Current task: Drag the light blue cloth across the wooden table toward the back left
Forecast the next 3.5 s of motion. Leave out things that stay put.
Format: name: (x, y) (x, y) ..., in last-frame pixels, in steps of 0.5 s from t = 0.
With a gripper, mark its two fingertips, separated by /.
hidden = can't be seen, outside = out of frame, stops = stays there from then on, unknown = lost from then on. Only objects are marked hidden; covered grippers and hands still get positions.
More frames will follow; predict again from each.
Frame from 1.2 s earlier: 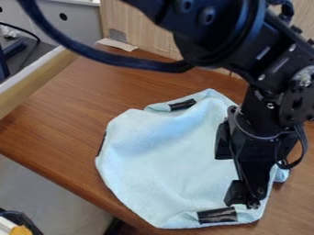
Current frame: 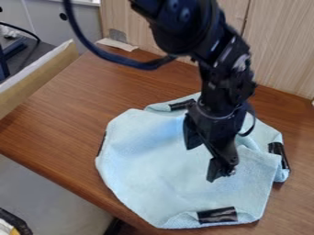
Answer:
light blue cloth: (189, 160) (189, 161) (186, 155) (177, 140) (160, 125) (144, 113) (141, 111) (135, 112)
black robot gripper: (188, 149)/(209, 181) (184, 161)/(204, 189) (179, 154)/(199, 178) (167, 134)/(186, 154) (147, 118)/(165, 136) (131, 107)/(149, 122) (128, 106)/(146, 122) (120, 94)/(139, 110)

